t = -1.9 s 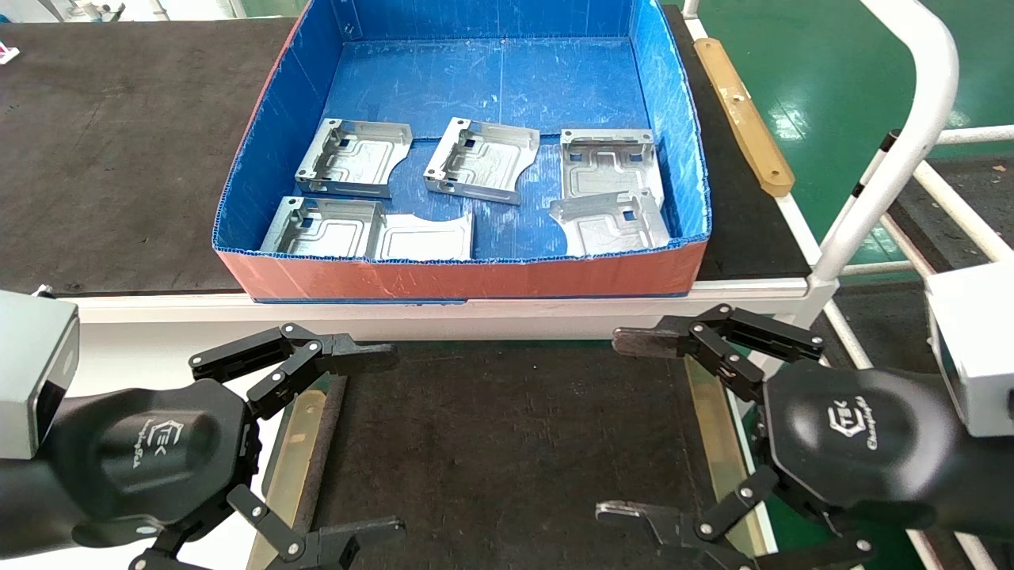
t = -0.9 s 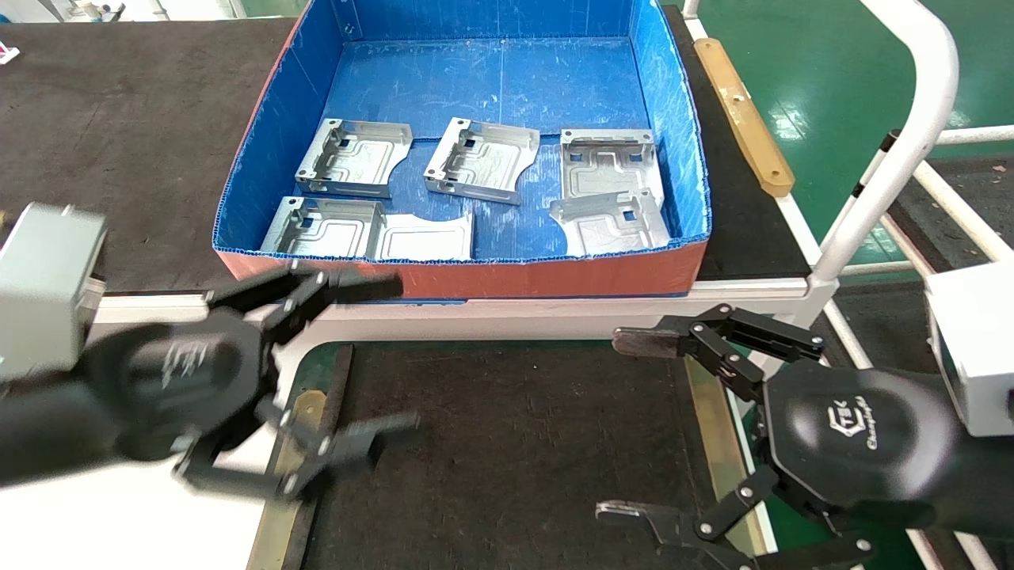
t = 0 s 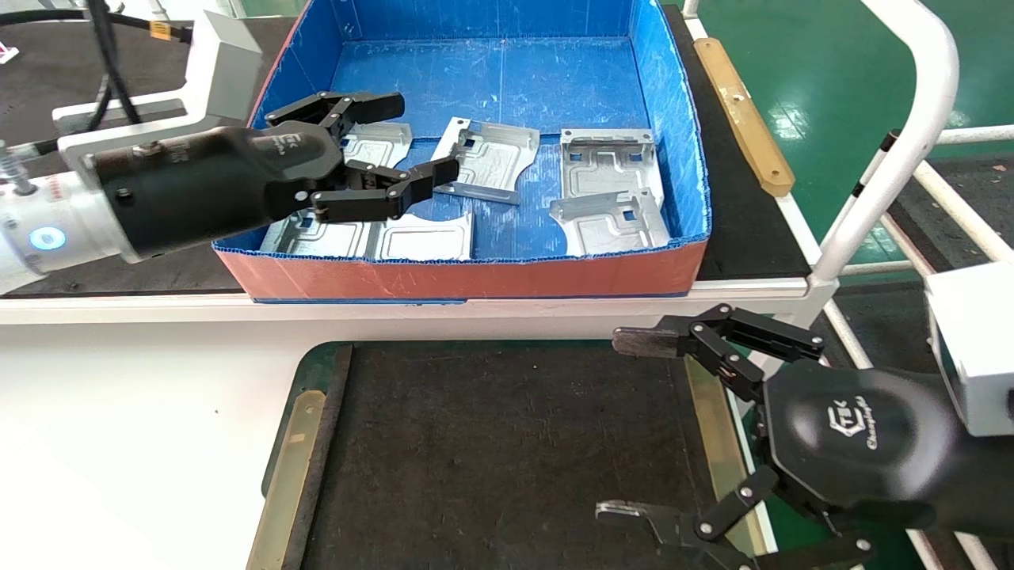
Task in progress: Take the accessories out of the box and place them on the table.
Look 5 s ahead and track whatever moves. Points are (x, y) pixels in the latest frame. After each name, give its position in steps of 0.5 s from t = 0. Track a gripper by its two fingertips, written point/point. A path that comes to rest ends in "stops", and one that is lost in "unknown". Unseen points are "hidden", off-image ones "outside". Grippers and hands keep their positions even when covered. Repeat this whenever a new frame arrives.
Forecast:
silver metal bracket: (482, 160) (482, 160) (482, 160) (482, 160) (482, 160) (482, 160) (482, 159) (482, 159) (486, 159) (511, 92) (511, 165)
robot's left gripper: (434, 155)/(391, 99) (440, 146)/(395, 100) (448, 137)/(402, 97) (451, 149)/(405, 114) (447, 156)/(401, 123) (447, 154)/(402, 122) (446, 150)/(409, 124) (440, 142)/(422, 130) (440, 132)/(433, 127) (453, 59)/(446, 51) (451, 83)/(445, 69)
robot's right gripper: (646, 485)/(650, 357) (646, 485)/(650, 357) (646, 485)/(650, 357) (646, 485)/(650, 357) (646, 485)/(650, 357) (646, 485)/(650, 357) (646, 485)/(650, 357) (645, 483)/(648, 358) (635, 467)/(639, 368) (624, 438)/(627, 389) (621, 418)/(622, 407)

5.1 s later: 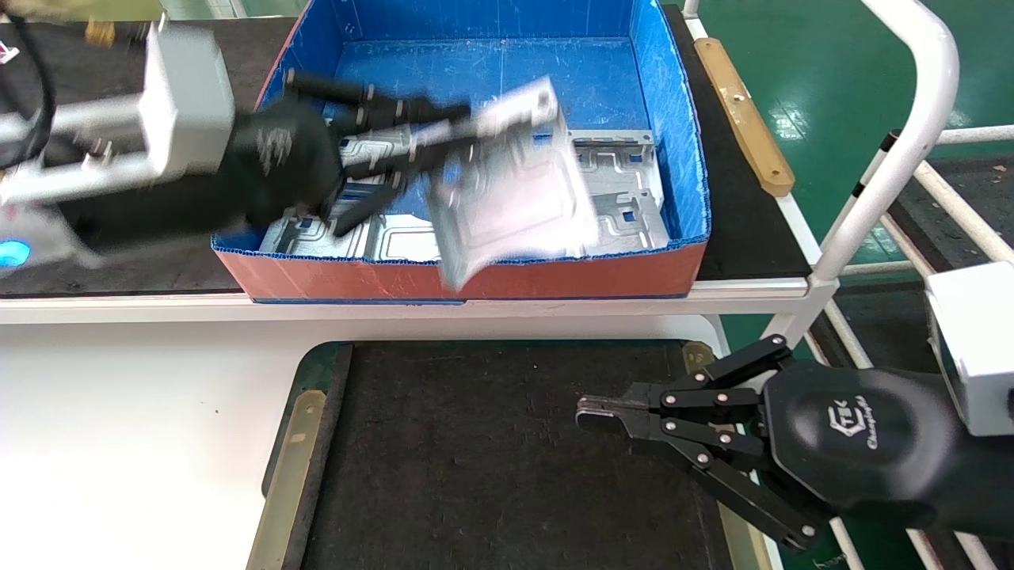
silver metal bracket: (510, 187) (459, 347) (508, 494) (572, 477) (618, 451) (637, 440) stops
robot's left gripper: (446, 116)/(441, 101) (427, 282)/(425, 266) (479, 415)/(479, 401) (554, 410)/(554, 398) (605, 396)/(603, 386) (607, 386)/(606, 376) (612, 395)/(611, 386) (608, 395)/(607, 385) (609, 400)/(605, 379) (606, 411)/(597, 365) (581, 395)/(560, 329)
robot's right gripper: (621, 417)/(622, 408) (622, 422)/(623, 403) (626, 448)/(630, 382) (640, 475)/(644, 362) (646, 485)/(649, 357) stops

